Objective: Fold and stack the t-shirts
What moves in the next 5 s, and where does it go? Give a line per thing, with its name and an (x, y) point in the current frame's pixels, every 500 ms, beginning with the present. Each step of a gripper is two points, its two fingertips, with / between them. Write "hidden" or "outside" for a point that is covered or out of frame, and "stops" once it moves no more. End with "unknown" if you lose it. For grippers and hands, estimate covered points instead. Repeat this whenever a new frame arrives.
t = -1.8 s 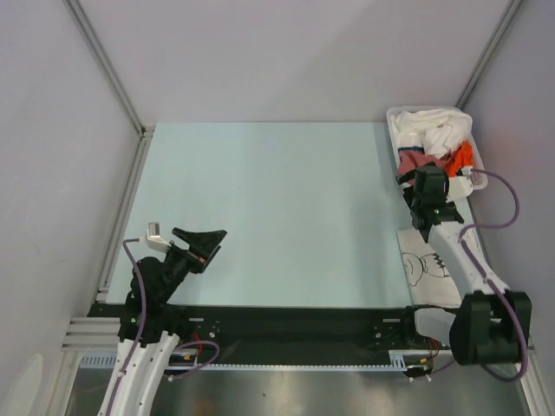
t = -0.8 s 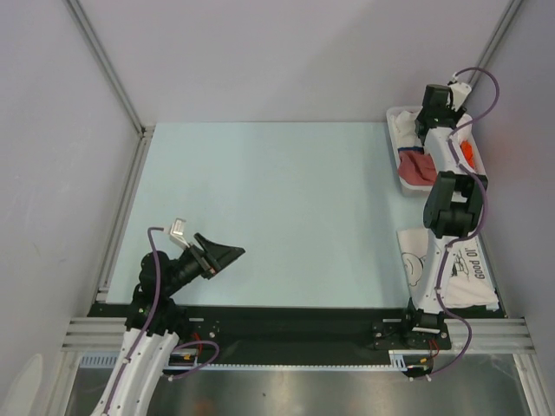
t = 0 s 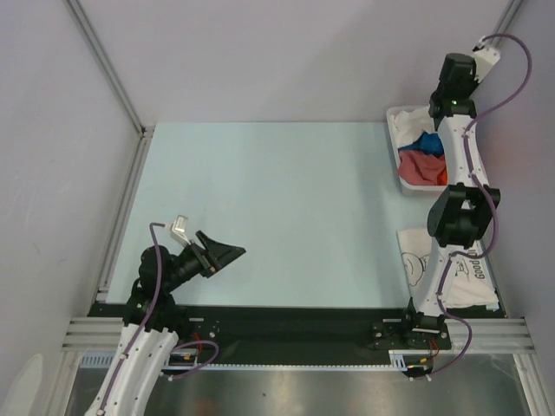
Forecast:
white t-shirt with robot arm print: (434, 124) (433, 132) (433, 133) (433, 133) (433, 126) (455, 91) (429, 47) (314, 115) (281, 224) (277, 237) (277, 237)
robot's left gripper: (235, 255)/(244, 248) (236, 253)/(244, 247) (235, 252)/(245, 249) (237, 256)/(248, 256) (238, 258)/(250, 256) (238, 255)/(250, 253) (229, 244)/(243, 240) (188, 212)/(206, 206) (216, 219)/(232, 212) (317, 237)/(331, 241) (339, 228)/(359, 237)
robot's right gripper: (458, 90)/(458, 90) (478, 27)/(478, 27) (443, 134)/(457, 142) (440, 125)/(457, 136) (452, 128)/(452, 128) (493, 59)/(493, 59) outside (355, 46)/(355, 46) (343, 198)/(360, 202) (362, 231)/(373, 235) (369, 241)/(375, 245)

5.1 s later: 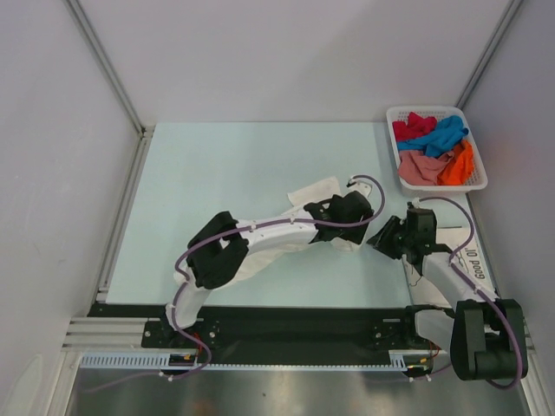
white t-shirt with robot arm print: (277, 237) (277, 237) (277, 237) (276, 233) (289, 148) (331, 136) (383, 151) (325, 186) (288, 209) stops
robot's left gripper: (340, 225)/(360, 234) (342, 226)/(356, 232) (346, 226)/(352, 229) (346, 189)/(346, 189) (249, 72)/(249, 72) (236, 49)/(236, 49) (304, 115)/(304, 115) (269, 158)/(269, 158) (213, 212)/(213, 212) (236, 182)/(236, 182) (208, 177)/(229, 166)
robot's right gripper: (368, 241)/(373, 245) (360, 243)/(365, 248) (357, 238)/(359, 240) (367, 205)/(367, 205) (385, 73)/(385, 73) (401, 19)/(401, 19) (496, 42)/(496, 42) (322, 35)/(322, 35) (238, 139)/(238, 139) (255, 125)/(256, 125) (308, 139)/(326, 143)

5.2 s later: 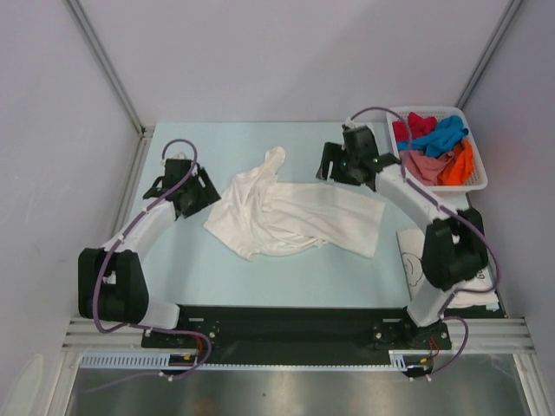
white t-shirt with robot arm print: (288, 212) (288, 212) (288, 212) (285, 213) (278, 215) (276, 212) (272, 215) (272, 215) (272, 215) (275, 216) (281, 219)
robot's left gripper: (200, 208)/(219, 197) (200, 231)/(222, 219) (205, 233)/(223, 224) (210, 231)/(210, 231) (202, 246)/(202, 246) (203, 247)/(203, 247) (202, 243)/(203, 242) stops
robot's right gripper: (318, 176)/(339, 179) (339, 235)/(360, 241) (349, 248)/(373, 254) (360, 256)/(377, 259) (364, 240)/(364, 240) (336, 153)/(343, 156) (357, 196)/(363, 198) (349, 207)/(356, 210) (347, 210)/(351, 212) (349, 215)/(349, 215) (379, 248)/(380, 249)

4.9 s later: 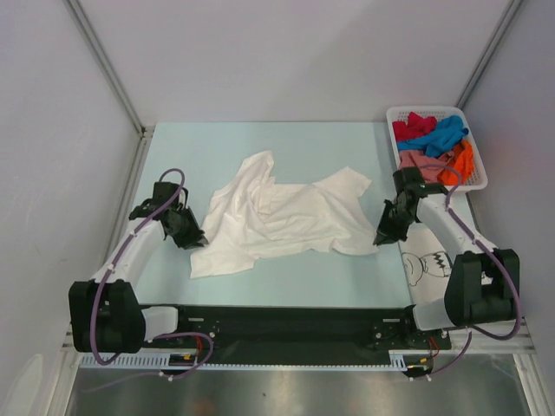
robot's left gripper: (203, 244)/(206, 242) (203, 244)/(207, 242) (204, 244)/(208, 242) (205, 244)/(209, 242) (205, 245)/(209, 242) (209, 242)/(217, 239) (225, 239)/(231, 236) (226, 240)/(232, 237) (226, 241)/(232, 238) (225, 240)/(232, 237) (216, 239)/(222, 235)
robot's right gripper: (376, 242)/(376, 243) (383, 248)/(392, 252) (381, 260)/(384, 262) (378, 253)/(384, 257) (379, 249)/(384, 253) (376, 239)/(384, 244) (388, 251)/(392, 254) (378, 258)/(381, 262) (375, 251)/(379, 256) (378, 248)/(379, 250) (379, 242)/(379, 242)

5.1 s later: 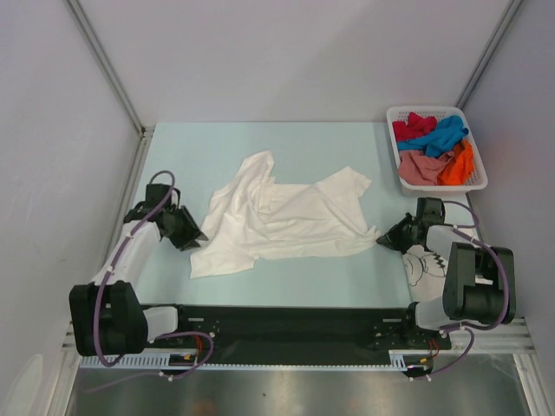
white t-shirt with robot arm print: (282, 219) (283, 221) (283, 221) (283, 221) (286, 219) (293, 216) stops
robot's left gripper: (199, 244)/(206, 239) (187, 283)/(193, 274) (194, 272)/(206, 257) (193, 263)/(207, 249) (211, 236)/(211, 236) (223, 200)/(223, 200) (222, 194)/(225, 192) (217, 215)/(222, 213) (214, 212)/(222, 209) (216, 209)/(224, 206) (223, 207)/(227, 206)
robot's right gripper: (379, 242)/(379, 242) (389, 253)/(389, 253) (387, 251)/(387, 251) stops

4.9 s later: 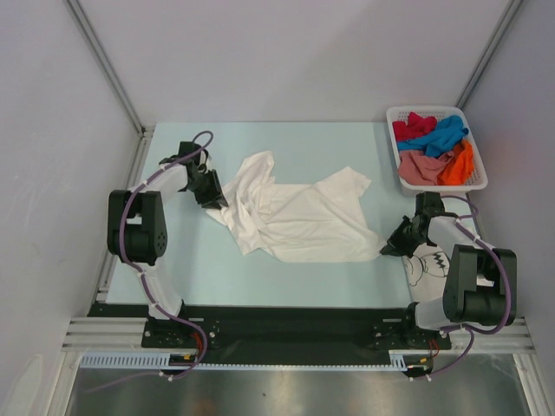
white t-shirt with robot arm print: (295, 215) (295, 215) (295, 215) (285, 193) (273, 156) (265, 114) (269, 225) (285, 235) (288, 236) (290, 209) (289, 213)
robot's left gripper: (222, 207)/(227, 205) (223, 212)/(228, 209) (224, 213)/(224, 213) (208, 159)/(208, 159) (177, 46)/(177, 46) (77, 14)/(77, 14) outside (178, 105)/(178, 105) (216, 135)/(216, 135) (215, 104)/(215, 104) (220, 117)/(220, 117)
robot's right gripper: (383, 252)/(383, 252) (383, 252)/(383, 252) (383, 252)/(383, 252) (388, 230)/(388, 230) (401, 124)/(401, 124) (466, 60)/(466, 60) (541, 138)/(541, 138) (395, 162)/(395, 162) (381, 157)/(381, 157) (385, 129)/(385, 129) (380, 133)/(380, 133)

